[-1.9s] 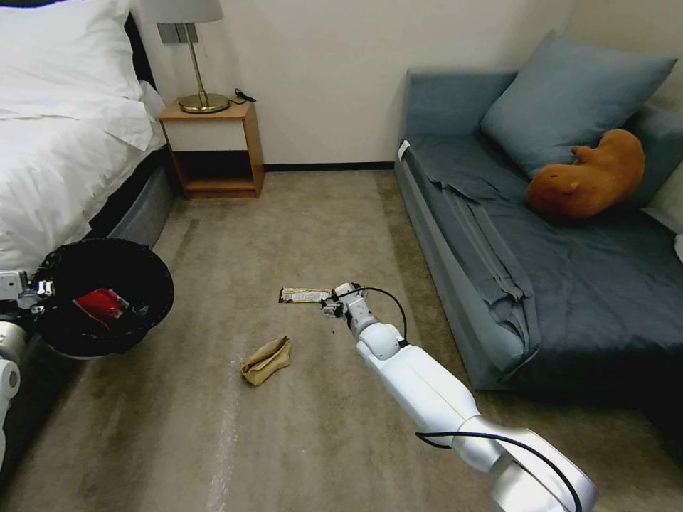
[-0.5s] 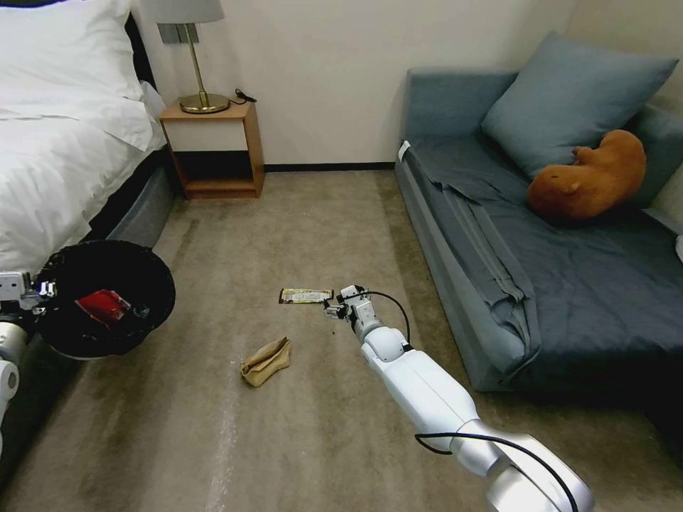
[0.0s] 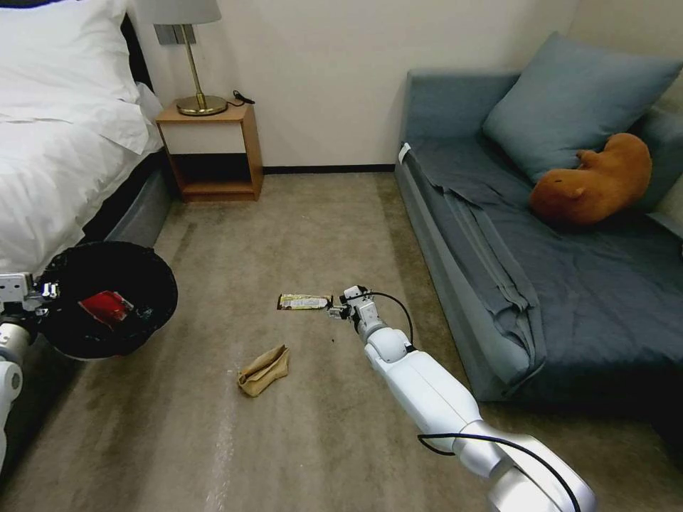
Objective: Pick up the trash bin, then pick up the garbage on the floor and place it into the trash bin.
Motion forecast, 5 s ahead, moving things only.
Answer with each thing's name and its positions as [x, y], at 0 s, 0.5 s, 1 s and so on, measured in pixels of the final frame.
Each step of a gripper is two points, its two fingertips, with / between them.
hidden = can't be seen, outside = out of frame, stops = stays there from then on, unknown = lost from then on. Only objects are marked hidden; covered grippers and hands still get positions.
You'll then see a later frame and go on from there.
trash bin with black liner: [108, 300] [108, 300] [109, 300] [108, 299] [108, 299] [108, 301] [109, 304] [108, 306] [106, 306] [106, 307] [113, 313]
crumpled brown paper bag: [264, 370] [262, 380] [259, 394] [257, 409] [254, 423] [250, 438] [247, 454] [245, 463] stops
yellow and white snack wrapper: [305, 302] [304, 309] [303, 318] [302, 327] [301, 336] [300, 345] [298, 355] [298, 360] stops
robot's right gripper: [358, 287]/[328, 301] [358, 289]/[328, 302] [359, 290]/[329, 303] [359, 292]/[329, 306] [358, 294]/[328, 307] [356, 296]/[326, 309] [348, 301]/[320, 318] [340, 305]/[313, 324] [309, 313]/[288, 342] [260, 351]/[251, 392] [242, 405]/[244, 452]

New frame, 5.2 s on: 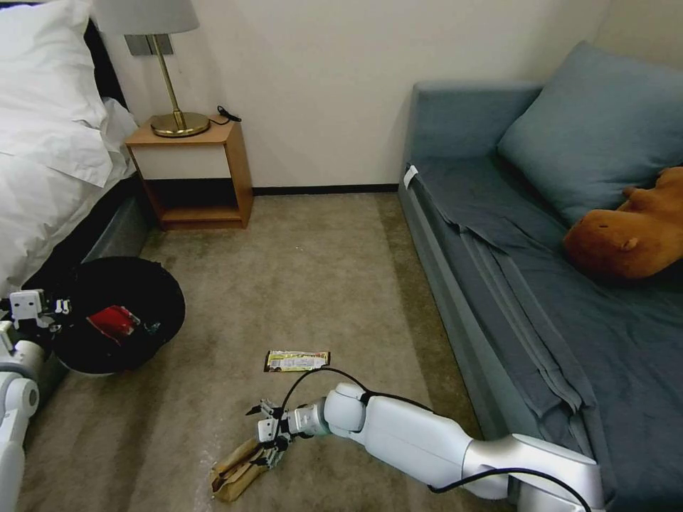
trash bin with black liner: [116, 315] [125, 326] [118, 326] [118, 326] [117, 327] [125, 327] [144, 325] [154, 324] [164, 321] [173, 317] [161, 320]
crumpled brown paper bag: [243, 464] [243, 464] [242, 465] [238, 462] [237, 429] [226, 364] [190, 290] [190, 272] [183, 278] [173, 306] [160, 339]
robot's left gripper: [63, 291]/[67, 290] [71, 302]/[75, 302] [64, 303]/[67, 302] [63, 302]/[66, 302] [64, 304]/[68, 304] [71, 309]/[75, 308] [94, 302]/[97, 302] [106, 301]/[109, 301] [116, 298]/[119, 298] [125, 295]/[129, 295] [113, 297]/[116, 297]
robot's right gripper: [249, 415]/[253, 461] [250, 418]/[249, 464] [249, 437]/[248, 470] [246, 452]/[246, 459] [246, 428]/[246, 429] [254, 349]/[254, 349] [208, 280]/[208, 280] [205, 263]/[205, 263] [202, 280]/[202, 280] [192, 288]/[189, 292] [208, 273]/[189, 296]

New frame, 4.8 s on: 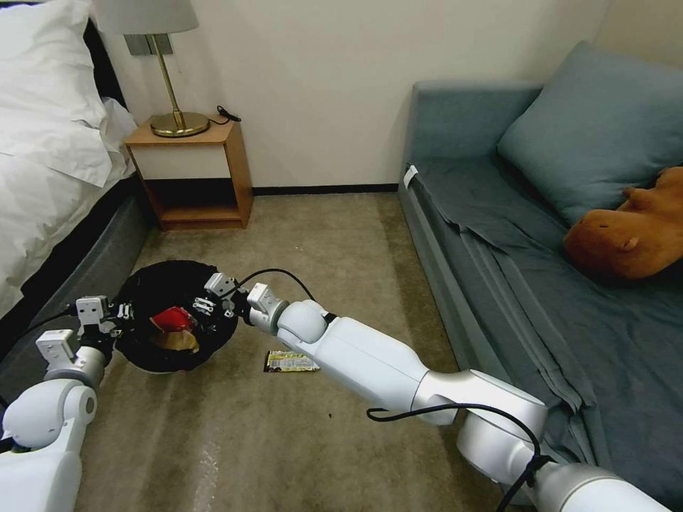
trash bin with black liner: [175, 316] [140, 327] [145, 326] [153, 319] [160, 317] stops
crumpled brown paper bag: [174, 338] [140, 341] [147, 339] [156, 335] [161, 334] stops
yellow and white snack wrapper: [298, 362] [298, 362] [298, 362] [298, 362] [298, 362] [298, 362] [298, 362] [297, 365] [296, 371] [296, 379] [295, 382]
robot's left gripper: [127, 294]/[130, 294] [96, 303]/[99, 303] [95, 301]/[98, 301] [104, 294]/[108, 294] [113, 294]/[117, 293] stops
robot's right gripper: [194, 278]/[182, 294] [261, 291]/[239, 321] [303, 324]/[287, 355] [316, 337]/[301, 367] [321, 348]/[307, 378] [317, 345]/[301, 375] [316, 348]/[301, 379] [314, 351]/[298, 382] [309, 351]/[294, 382] [296, 355]/[282, 388] [304, 360]/[290, 392]

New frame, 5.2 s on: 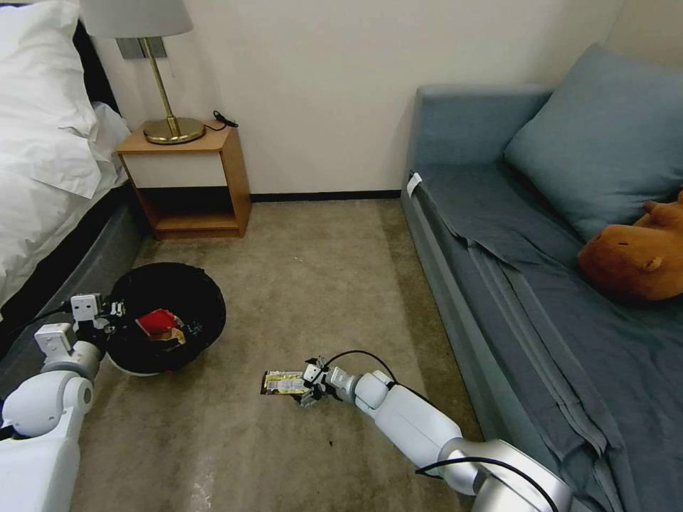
trash bin with black liner: [165, 318] [170, 321] [172, 321] [171, 323] [171, 323] [159, 333] [163, 330] [196, 313] [213, 310] [219, 310] [203, 306]
crumpled brown paper bag: [165, 335] [170, 336] [173, 338] [172, 340] [172, 340] [160, 350] [164, 345] [201, 330] [218, 325] [224, 323] hidden
yellow and white snack wrapper: [295, 383] [295, 383] [295, 383] [295, 384] [299, 380] [300, 364] [291, 308] [238, 253] [230, 275] [231, 305] [214, 298]
robot's left gripper: [119, 293]/[123, 293] [124, 295]/[127, 295] [128, 298]/[131, 297] [126, 299]/[129, 299] [125, 299]/[128, 299] [111, 309]/[114, 309] [114, 306]/[117, 306] [154, 292]/[157, 291] [185, 289]/[187, 289] [180, 290]/[183, 289] [156, 291]/[158, 290]
robot's right gripper: [307, 363]/[293, 395] [313, 366]/[299, 398] [312, 377]/[303, 398] [310, 388]/[307, 396] [316, 386]/[316, 386] [317, 375]/[317, 375] [308, 327]/[308, 328] [243, 268]/[242, 268] [232, 298]/[232, 298] [244, 298]/[230, 307] [267, 271]/[233, 285]

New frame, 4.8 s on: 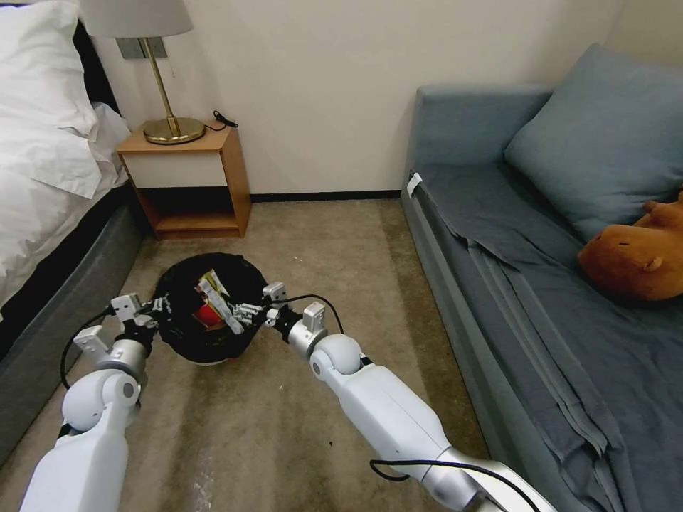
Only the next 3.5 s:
trash bin with black liner: [210, 307] [194, 310] [179, 322] [168, 336] [161, 341] stops
yellow and white snack wrapper: [221, 302] [202, 301] [183, 313] [171, 326] [160, 333] stops
robot's left gripper: [169, 290]/[172, 289] [141, 299]/[143, 298] [129, 316]/[131, 314] [119, 329]/[123, 325] [79, 339]/[110, 319] [54, 308]/[109, 297] [139, 304]/[185, 302] [169, 303]/[212, 303]
robot's right gripper: [249, 285]/[222, 301] [280, 268]/[245, 281] [283, 291]/[248, 307] [282, 300]/[246, 316] [284, 299]/[249, 315] [314, 294]/[279, 303] [354, 288]/[321, 291] [356, 283]/[324, 286]

